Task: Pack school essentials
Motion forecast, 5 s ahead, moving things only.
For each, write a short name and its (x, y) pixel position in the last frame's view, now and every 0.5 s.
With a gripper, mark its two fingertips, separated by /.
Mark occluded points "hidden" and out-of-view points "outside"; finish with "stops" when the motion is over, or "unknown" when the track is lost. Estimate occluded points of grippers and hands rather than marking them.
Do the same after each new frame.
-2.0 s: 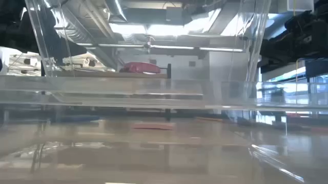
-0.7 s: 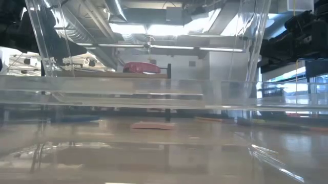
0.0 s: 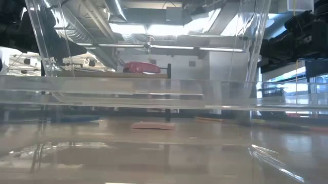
robot's left gripper: (86, 51)/(86, 51) (86, 51)/(86, 51) (86, 26)/(86, 26) (89, 27)/(89, 27) (82, 33)/(82, 33) (66, 39)/(66, 39) (48, 34)/(48, 34) (33, 27)/(33, 27) (13, 19)/(13, 19) outside outside
robot's right gripper: (254, 49)/(253, 50) (257, 26)/(257, 27) (262, 9)/(262, 10) (258, 20)/(257, 21) (240, 24)/(240, 25) (231, 25)/(231, 26) (229, 28)/(229, 29) (235, 13)/(234, 14) stops

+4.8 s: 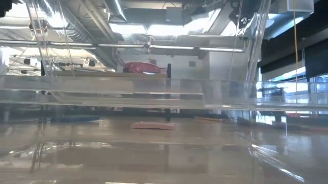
robot's right gripper: (236, 11)/(235, 12) (236, 10)/(235, 11) outside stops

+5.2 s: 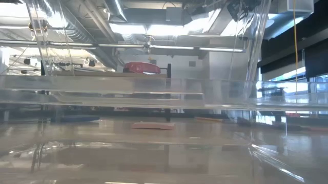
yellow and green Crayola crayon box: hidden hidden hidden hidden (2, 18) hidden hidden hidden hidden (74, 28) (72, 33)
robot's right gripper: outside outside outside outside/(233, 0) outside outside (223, 8)/(222, 9) (225, 14)/(223, 15) stops

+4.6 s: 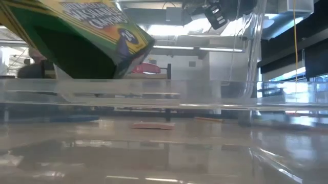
yellow and green Crayola crayon box: (74, 28) (71, 35) (68, 41) (67, 45) (73, 48) (72, 50) (74, 53) (75, 55) (64, 61) (54, 66) (65, 68)
clear plastic box with hinged lid: (152, 105) (152, 105) (152, 105) (152, 105) (154, 105) (155, 105) (158, 105) (160, 105) (160, 105) (165, 105) (174, 104)
robot's left gripper: outside outside (45, 11)/outside (55, 20)/(58, 1) (59, 21)/(61, 1) (62, 22)/(61, 2) (73, 27)/(75, 10) (69, 27)/(70, 11) (70, 30)/(71, 5) (45, 26)/outside (41, 15)/outside

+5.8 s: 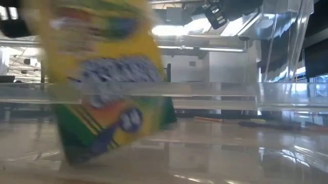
yellow and green Crayola crayon box: (104, 73) (130, 79) (141, 82) stops
robot's left gripper: (73, 8)/outside outside outside outside (61, 12)/outside (51, 9)/outside (41, 8)/outside (53, 11)/outside (31, 0)/outside outside outside
robot's right gripper: (225, 13)/(224, 14) (225, 13)/(224, 14) outside outside outside outside outside outside outside outside outside

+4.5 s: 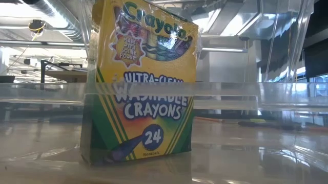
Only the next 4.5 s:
yellow and green Crayola crayon box: (141, 82) (141, 82) (141, 82) (141, 82) (141, 82) (141, 82) (144, 83) (147, 83) stops
clear plastic box with hinged lid: (188, 104) (188, 104) (188, 104) (188, 104) (188, 104) (188, 104) (191, 103) (194, 101) (198, 100) (201, 99)
robot's left gripper: outside outside outside outside (90, 6)/outside (93, 15)/outside (95, 7)/outside (115, 21)/(106, 10) (123, 26)/(116, 17) (128, 31)/(123, 23)

